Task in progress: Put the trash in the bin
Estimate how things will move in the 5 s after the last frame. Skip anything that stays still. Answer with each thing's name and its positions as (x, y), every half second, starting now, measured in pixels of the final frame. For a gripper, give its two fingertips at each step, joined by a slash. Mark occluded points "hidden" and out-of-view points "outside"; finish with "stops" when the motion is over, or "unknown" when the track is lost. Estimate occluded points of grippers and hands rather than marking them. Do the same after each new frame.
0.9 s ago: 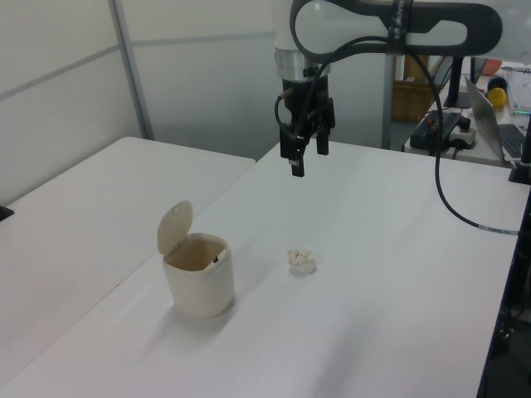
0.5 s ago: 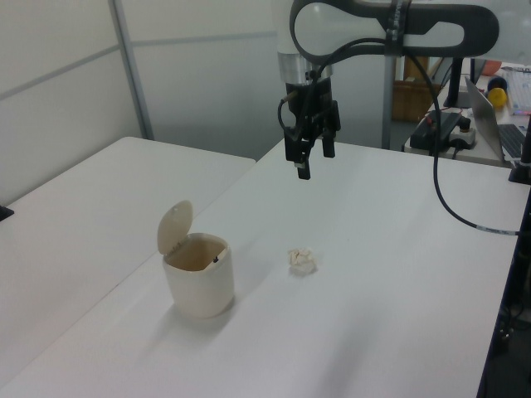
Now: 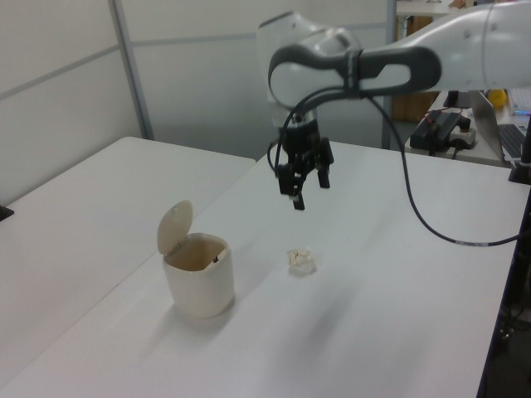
crumpled white paper ball: (302, 261) (302, 261) (302, 261) (304, 261) (305, 258) (289, 239) (236, 219) (193, 226) hidden hidden hidden
gripper: (325, 189)/(302, 209) (324, 227)/(301, 247) (324, 246)/(302, 266) (319, 247)/(297, 267) (312, 255)/(298, 269) (306, 238)/(293, 249) (229, 214)/(212, 225) (194, 220)/(179, 231) (205, 220)/(180, 238) (264, 214)/(243, 238) (302, 189)/(285, 216)

